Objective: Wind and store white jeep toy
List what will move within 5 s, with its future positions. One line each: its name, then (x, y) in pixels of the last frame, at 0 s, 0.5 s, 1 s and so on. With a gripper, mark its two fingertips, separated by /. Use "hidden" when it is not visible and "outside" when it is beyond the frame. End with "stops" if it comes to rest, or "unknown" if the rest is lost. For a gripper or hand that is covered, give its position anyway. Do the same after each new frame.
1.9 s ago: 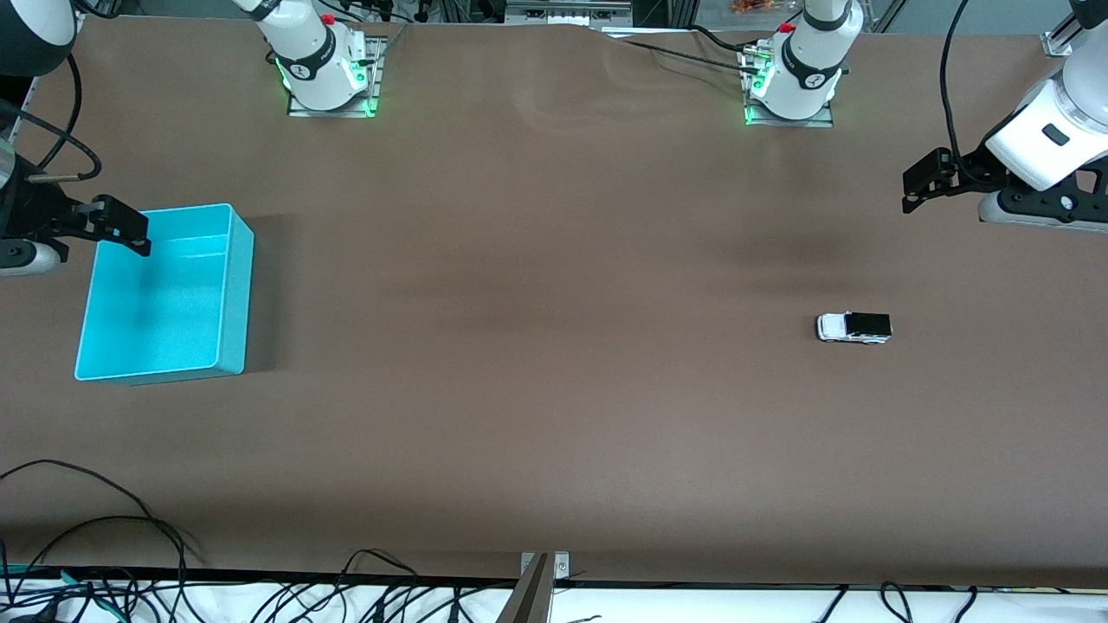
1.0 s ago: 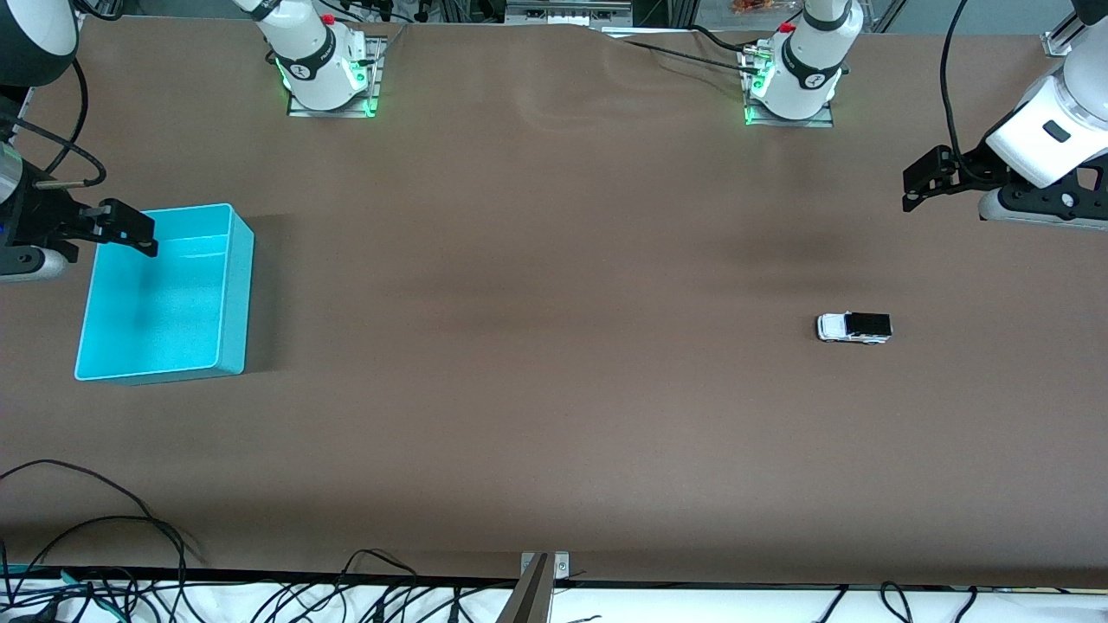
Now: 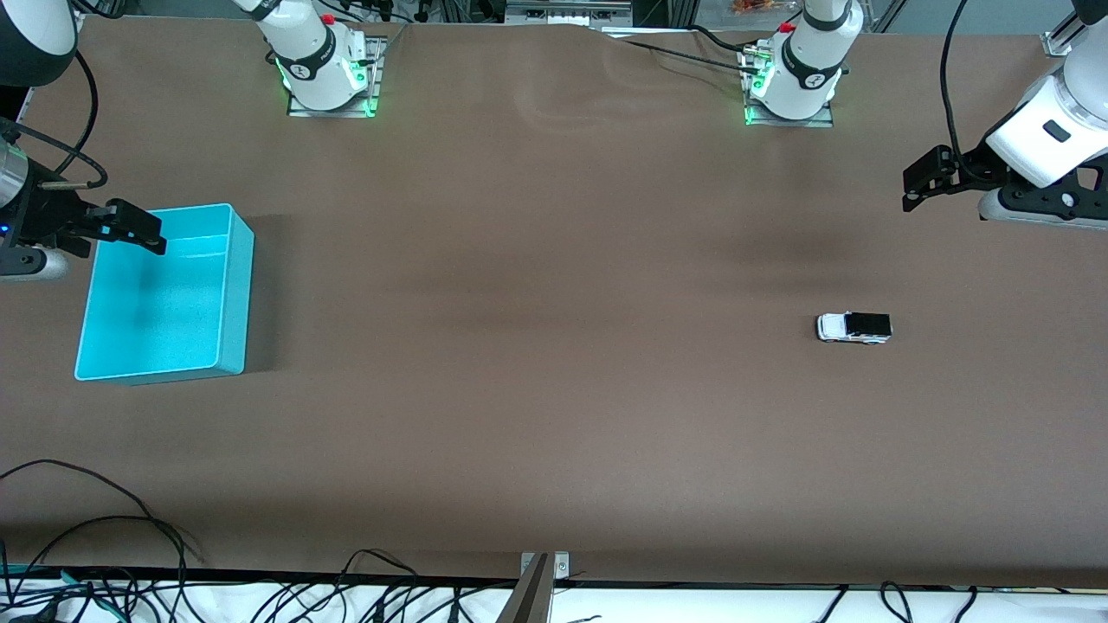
robot's left gripper: (908, 204)/(978, 212) (908, 204)/(978, 212) (908, 204)/(978, 212) (905, 204)/(975, 212) (899, 207)/(968, 220) (902, 226)/(958, 261) (926, 253)/(962, 303) (915, 290)/(931, 341) (880, 294)/(887, 340) (866, 303)/(870, 347) (861, 310)/(864, 344)

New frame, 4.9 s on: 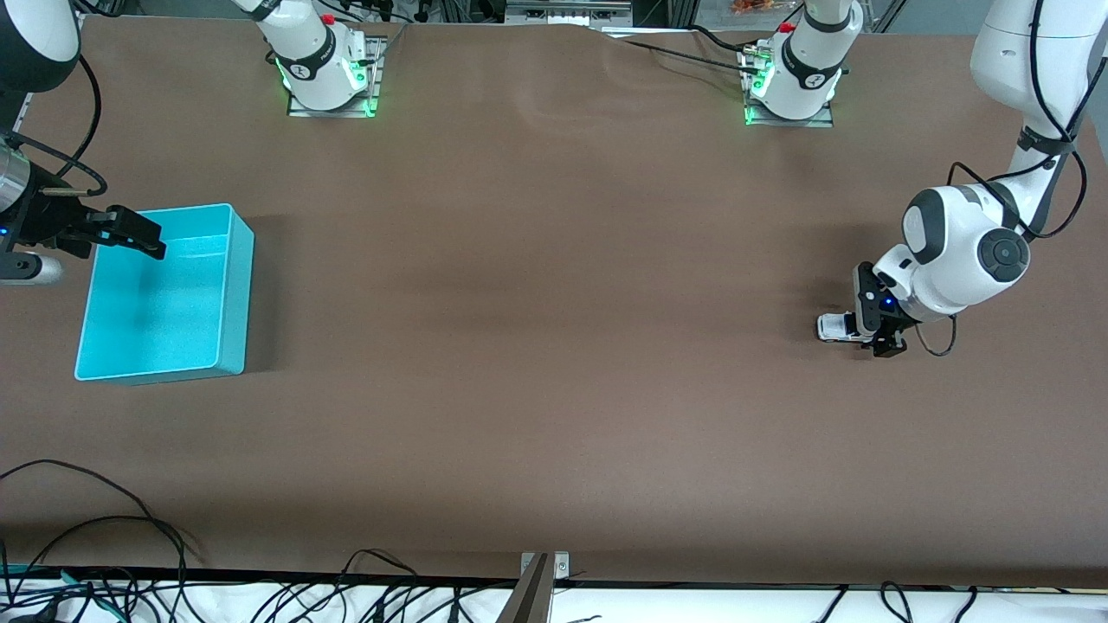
white toy jeep with black roof: (853, 327) (852, 327) (853, 326) (890, 325) (932, 324) (972, 319) (996, 316) (1002, 314) (971, 312) (882, 311) (746, 313)
robot's left gripper: (862, 307)/(866, 346) (858, 316)/(860, 339) (858, 316)/(860, 339) (894, 316)/(897, 339) (939, 314)/(943, 336) (979, 310)/(984, 332) (1003, 307)/(1008, 330) (1012, 305)/(1018, 328) (1009, 297)/(1015, 340) (1016, 292)/(1030, 339) (978, 280)/(1001, 325)

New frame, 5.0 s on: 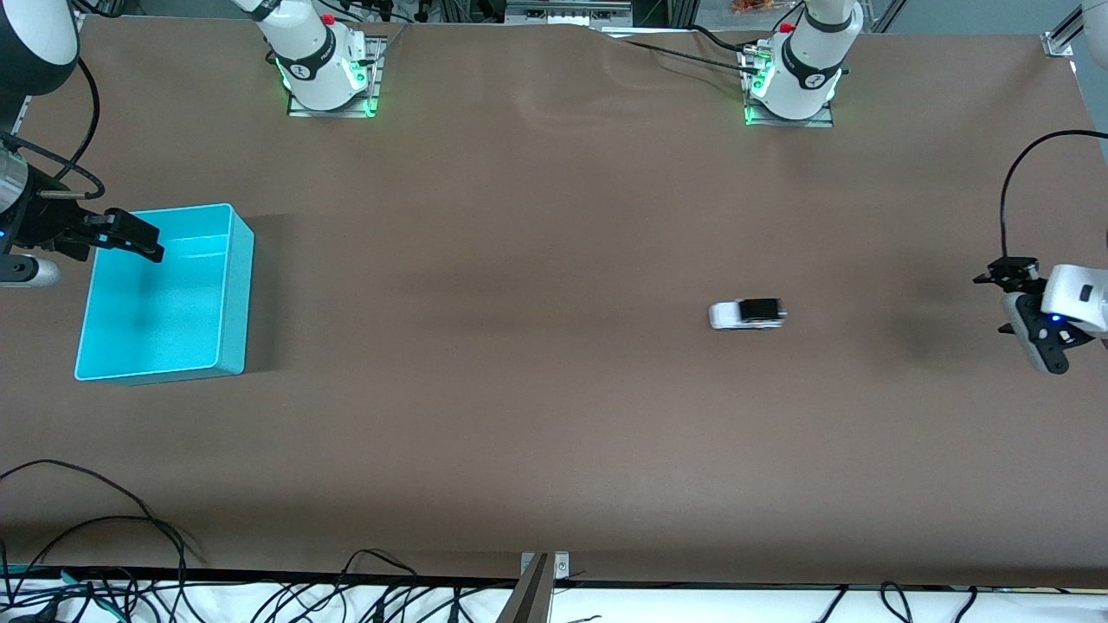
white toy jeep with black roof: (746, 313) (566, 320) (385, 328) (277, 332) (277, 332) (277, 332) (277, 332) (277, 332) (274, 336) (271, 340) (220, 331)
robot's left gripper: (978, 280)/(1001, 325) (924, 278)/(960, 317) (889, 258)/(939, 285) (914, 242)/(970, 263) (955, 270)/(1021, 287) (938, 239)/(1009, 253) (922, 223)/(992, 235) (919, 221)/(989, 233) (925, 213)/(996, 224) stops
robot's right gripper: (89, 254)/(156, 255) (87, 257)/(154, 258) (90, 258)/(158, 258) (105, 273)/(171, 252) (132, 302)/(184, 261) (191, 345)/(219, 293) (252, 352)/(265, 305) (274, 355)/(281, 310) (283, 349)/(286, 322) (282, 351)/(285, 326) (228, 352)/(233, 324)

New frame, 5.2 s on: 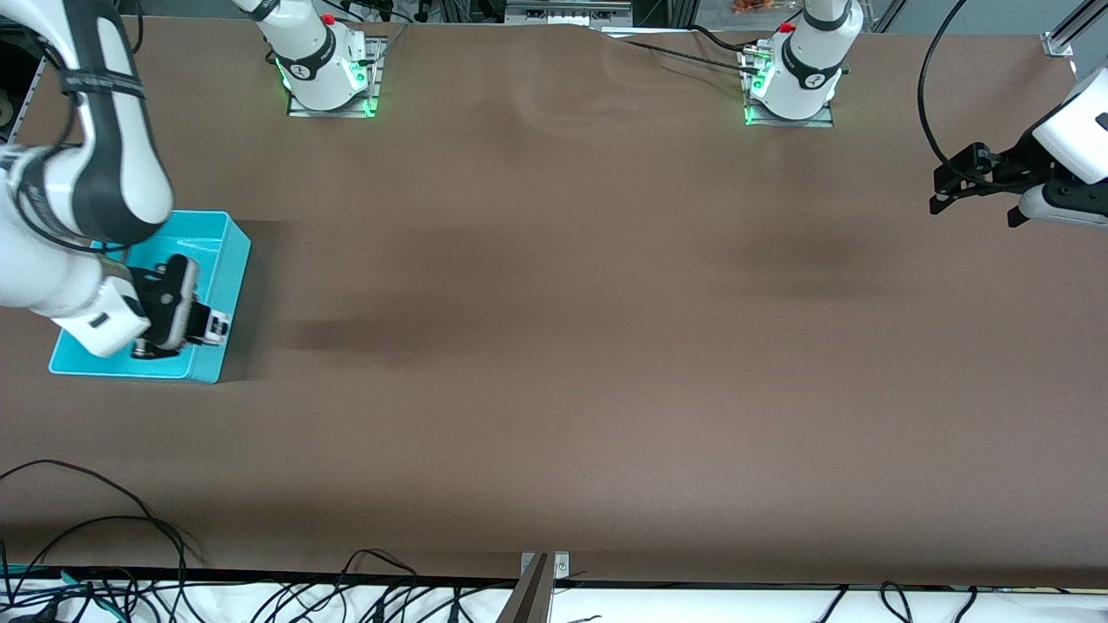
white toy jeep with black roof: (192, 324) (147, 279) (161, 279) (175, 279) stops
robot's right gripper: (193, 338)/(200, 309) (147, 293)/(156, 266) (159, 284)/(165, 259) (187, 292)/(192, 269) (183, 293)/(190, 264) (171, 309)/(181, 265) (139, 328)/(155, 277) (142, 305)/(185, 264) (124, 281)/(187, 268) (93, 270)/(164, 265) (86, 254)/(155, 248)

